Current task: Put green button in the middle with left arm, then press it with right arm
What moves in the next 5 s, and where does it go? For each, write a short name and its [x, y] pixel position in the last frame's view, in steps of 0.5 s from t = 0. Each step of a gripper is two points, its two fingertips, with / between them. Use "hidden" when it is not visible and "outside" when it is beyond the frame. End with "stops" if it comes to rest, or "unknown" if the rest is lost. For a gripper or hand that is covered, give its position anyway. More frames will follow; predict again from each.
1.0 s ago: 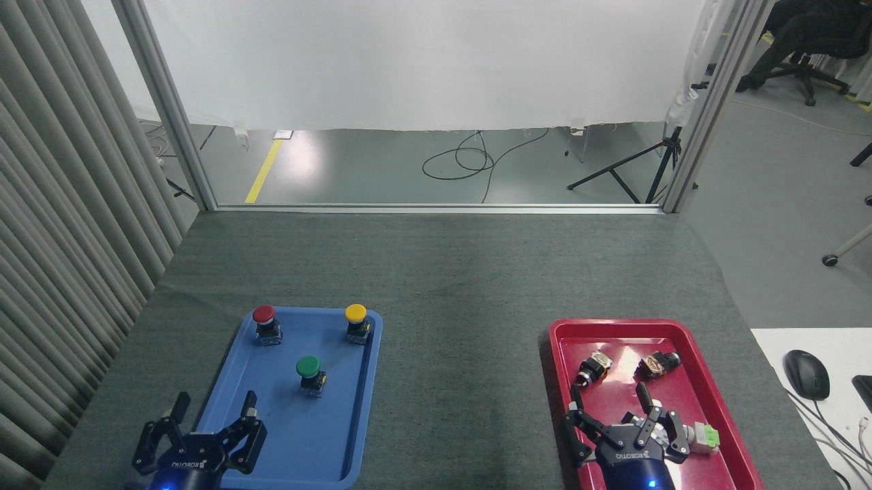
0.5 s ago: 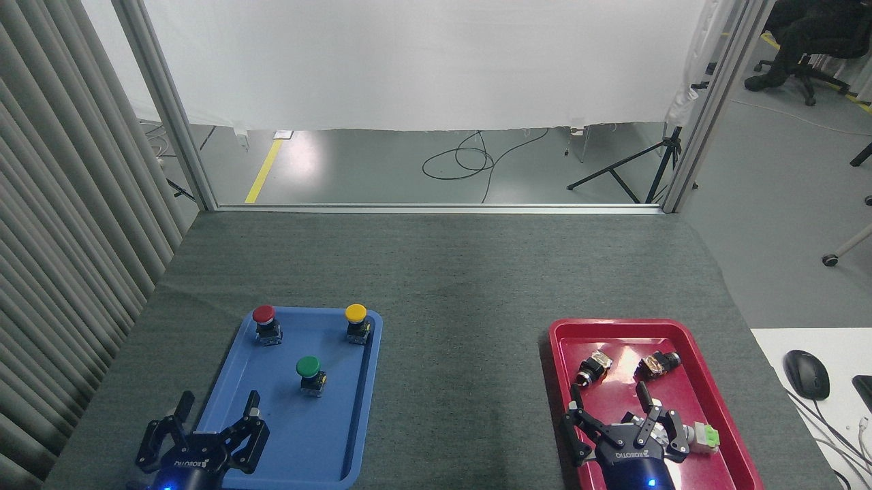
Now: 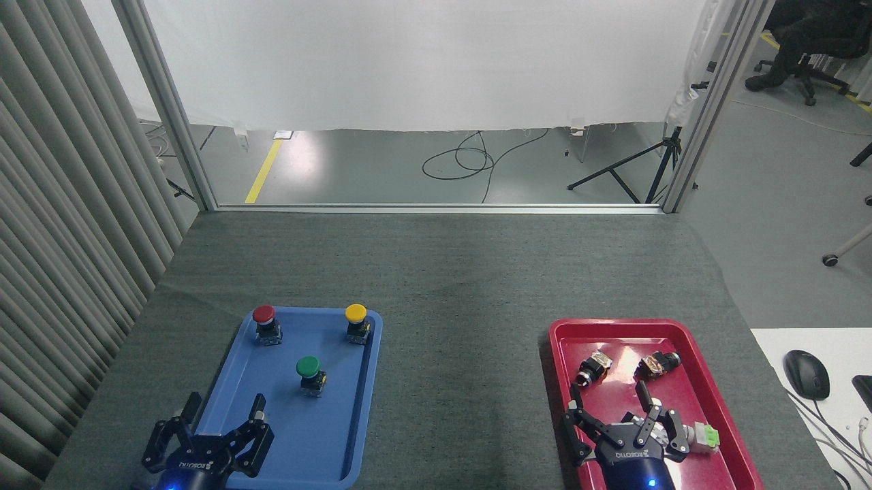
green push button: [311, 376] [311, 376] [311, 376] [311, 376] [311, 376] [313, 376] [325, 375] [384, 379] [478, 390] [485, 400] [485, 403]
robot's left gripper: [197, 391]/[256, 391] [202, 389]/[261, 391] [205, 390]/[263, 392] [238, 389]/[292, 393] [269, 378]/[318, 383] [295, 366]/[331, 369] [322, 366]/[328, 367] [396, 348]/[398, 349] [486, 381]/[488, 383] [460, 376]/[503, 405] [387, 349]/[439, 370]
robot's right gripper: [637, 384]/[576, 387] [637, 384]/[576, 388] [634, 391]/[574, 395] [636, 390]/[575, 393] [634, 385]/[574, 389] [629, 386]/[569, 391] [626, 383]/[566, 388] [628, 383]/[568, 388] [627, 386]/[568, 390] [613, 379]/[556, 383] [561, 370]/[542, 373]

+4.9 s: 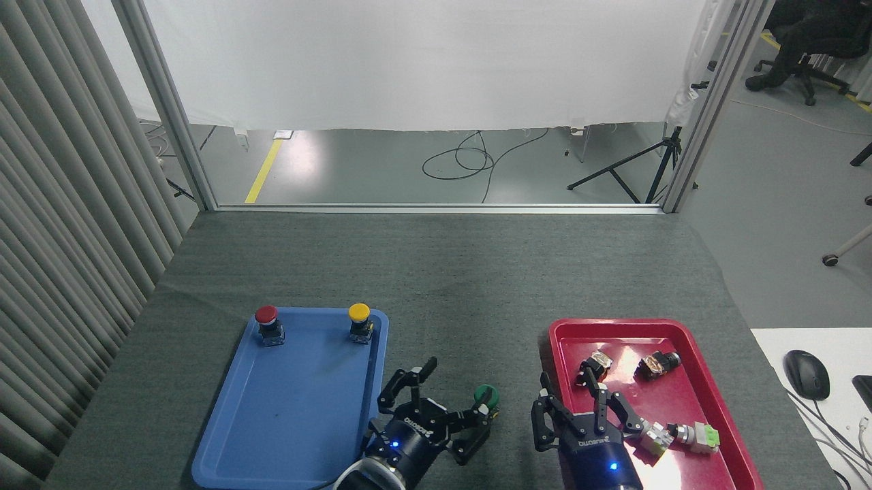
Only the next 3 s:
robot's left gripper: [428, 355]/[479, 380] [253, 371]/[311, 377] [240, 375]/[298, 379] [236, 376]/[294, 379] [235, 378]/[293, 380] [197, 390]/[256, 383] [199, 392]/[257, 385]
robot's right gripper: [576, 370]/[549, 374] [498, 369]/[484, 373] [486, 389]/[481, 390] [518, 364]/[465, 377] [595, 369]/[537, 374] [660, 399]/[597, 397] [658, 401]/[596, 399]

